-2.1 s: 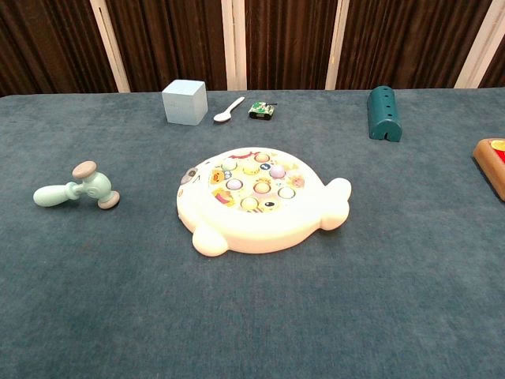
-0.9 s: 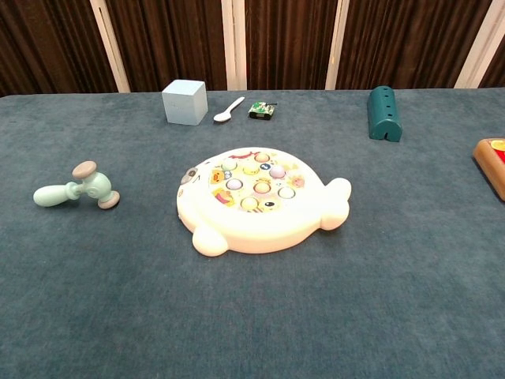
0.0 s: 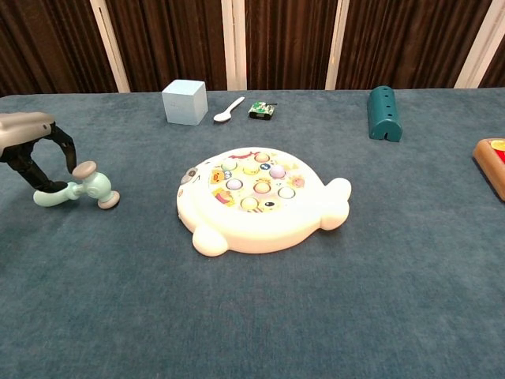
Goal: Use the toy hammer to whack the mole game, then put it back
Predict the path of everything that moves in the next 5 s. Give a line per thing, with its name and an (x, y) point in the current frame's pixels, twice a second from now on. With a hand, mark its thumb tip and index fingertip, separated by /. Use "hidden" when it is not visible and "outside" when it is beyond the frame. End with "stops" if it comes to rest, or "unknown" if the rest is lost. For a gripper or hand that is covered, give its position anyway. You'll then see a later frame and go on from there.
mint green toy hammer: (80, 189) (80, 189) (80, 189) (81, 189) (83, 185) (88, 182) (95, 171) (109, 138) (150, 117) (190, 120) (201, 131)
robot hand with black fingers: (65, 185)/(72, 171) (80, 192)/(87, 168) (84, 193)/(89, 171) (87, 195)/(91, 172) (88, 192)/(92, 169) (92, 188)/(96, 166) (98, 177)/(103, 155) (113, 144)/(118, 120) (155, 123)/(161, 99) (196, 125)/(203, 102) (208, 136)/(216, 114)

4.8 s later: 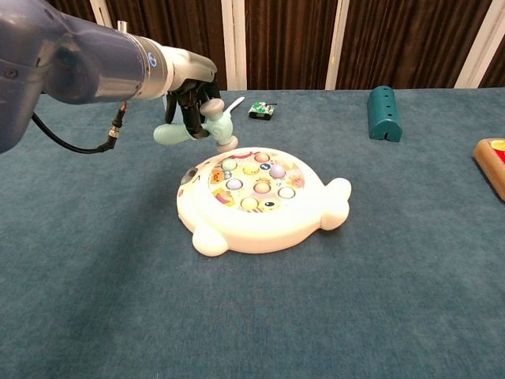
mint green toy hammer: (200, 129) (201, 134) (203, 142) (225, 132) (231, 140) (228, 141) (228, 147) (216, 138) (142, 142) (83, 166) (74, 187)
robot hand with black fingers: (208, 133)/(215, 111) (208, 140)/(217, 117) (210, 148)/(219, 125) (232, 137)/(241, 114) (238, 145)/(250, 121) (234, 147)/(247, 122) (234, 153)/(248, 127) (222, 144)/(235, 118) (147, 148)/(160, 122) (88, 172)/(101, 148) (79, 193)/(90, 170)

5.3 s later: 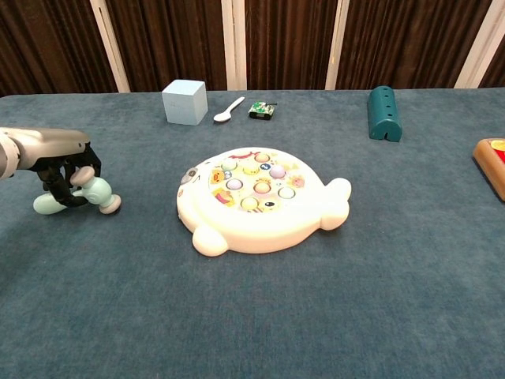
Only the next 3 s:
robot hand with black fingers: (86, 201)/(97, 177) (84, 198)/(95, 176) (80, 193)/(95, 171) (80, 197)/(93, 172) (78, 198)/(92, 174) (69, 194)/(89, 164) (58, 189)/(84, 149)

